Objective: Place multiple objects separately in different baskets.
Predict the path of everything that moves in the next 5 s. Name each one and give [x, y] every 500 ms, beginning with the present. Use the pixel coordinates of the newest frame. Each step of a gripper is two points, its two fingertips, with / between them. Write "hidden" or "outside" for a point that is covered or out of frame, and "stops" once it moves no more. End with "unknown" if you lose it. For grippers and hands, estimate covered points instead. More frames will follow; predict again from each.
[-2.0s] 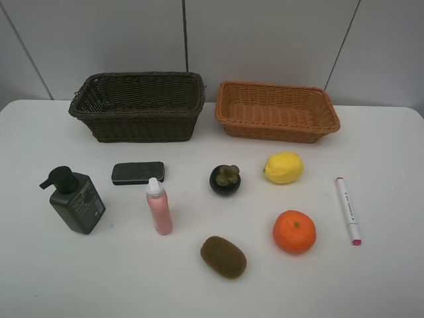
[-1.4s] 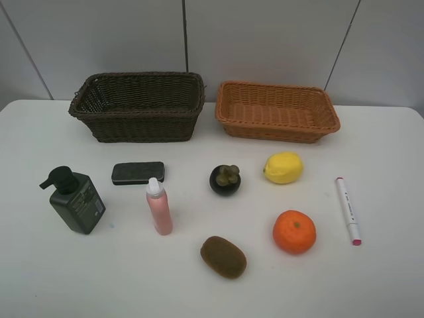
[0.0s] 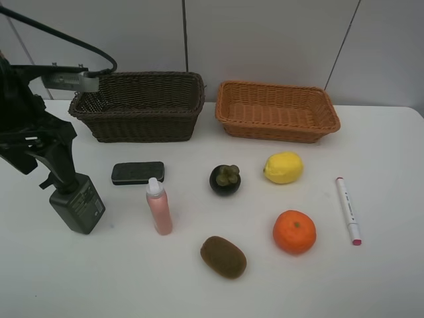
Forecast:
dark green pump bottle: [75, 201] [75, 201] [78, 203] [82, 205] [94, 157] [111, 82] [119, 91] [118, 94] hidden hidden hidden
left gripper: [27, 174]/[68, 185] [47, 184]/[83, 197] [68, 196]/[100, 208] [72, 197]/[97, 208] [83, 152]/[105, 159] [98, 80]/[120, 81] [94, 78]/[125, 78] [117, 46]/[151, 50] [129, 104]/[148, 115] [136, 162]/[143, 178] [136, 165]/[144, 183]

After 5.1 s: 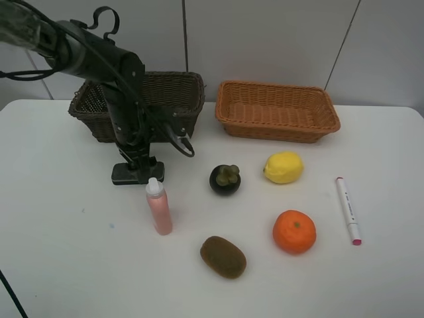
black board eraser: [138, 173] [138, 173] [139, 174] [170, 93] [162, 70] [175, 95] [173, 95] [173, 95] [173, 95] hidden hidden
pink bottle with white cap: [159, 207] [159, 207] [159, 207] [159, 207] [159, 207] [159, 207] [159, 207] [159, 207] [159, 207] [159, 207] [159, 191]
left gripper: [136, 166]/[144, 184] [137, 168]/[145, 187] [138, 168]/[146, 187] [166, 86]/[178, 98] [154, 62]/[173, 68] [138, 76]/[174, 79] [118, 95]/[162, 84] [108, 177]/[164, 181] [120, 205]/[174, 212] [133, 217]/[178, 225] [140, 201]/[174, 208]

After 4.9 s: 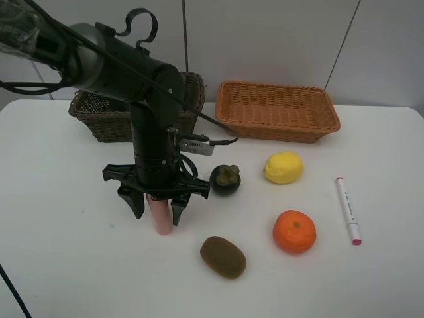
pink bottle with white cap: [159, 207] [160, 137] [144, 65] [140, 86] [136, 107] [136, 113] stops
dark mangosteen: [225, 180] [225, 180] [225, 180] [225, 180] [225, 180] [225, 180] [225, 180] [225, 180] [234, 161] [245, 138] [272, 88]
left gripper: [138, 219]/[175, 226] [144, 146]/[172, 151] [136, 74]/[154, 72] [125, 74]/[157, 75] [137, 58]/[175, 58] [210, 114]/[244, 135] [209, 158]/[237, 186] [209, 172]/[235, 197] [220, 160]/[243, 182] [234, 142]/[254, 160] [264, 96]/[284, 102]

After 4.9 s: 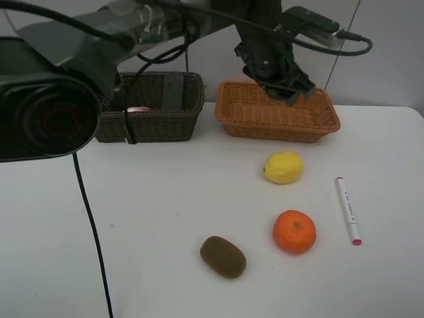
dark mangosteen: [279, 89] [248, 87] [242, 94] [250, 99] [256, 100] stops
left gripper: [271, 97]/[291, 105] [241, 92]/[262, 94] [225, 79]/[258, 83] [170, 66]/[210, 71] outside outside outside outside outside outside outside

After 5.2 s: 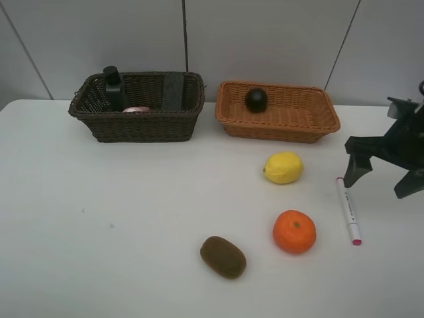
white marker with pink ends: [348, 211] [348, 211] [348, 211] [356, 176] [310, 53] [211, 28] [183, 64] [188, 89] stops
right gripper: [346, 187]/[398, 197] [327, 200]/[372, 207] [338, 211]/[355, 213] [347, 175]/[362, 176] [306, 49]/[318, 54] [206, 27]/[218, 28] [171, 67]/[190, 65] [186, 91]/[223, 89] [242, 108]/[283, 101] [281, 149]/[309, 135] [285, 173]/[299, 159]

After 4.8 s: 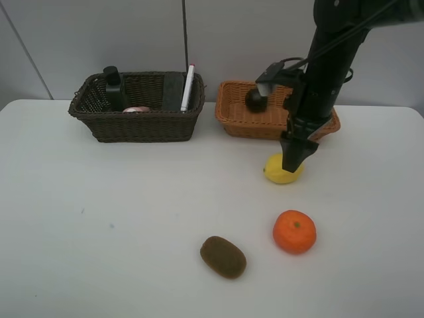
yellow lemon: [284, 168] [284, 168] [284, 172] [288, 180] [288, 181] [288, 181] [288, 180] [288, 180] [288, 181] [287, 178] [286, 176]
right gripper: [289, 172]/[301, 157] [280, 175]/[295, 162] [278, 188]/[294, 171] [274, 196]/[291, 177] [270, 198]/[287, 179] [266, 199]/[284, 180] [263, 199]/[281, 181] [263, 199]/[281, 181] [267, 200]/[285, 181] [277, 200]/[292, 179] [283, 199]/[297, 178]

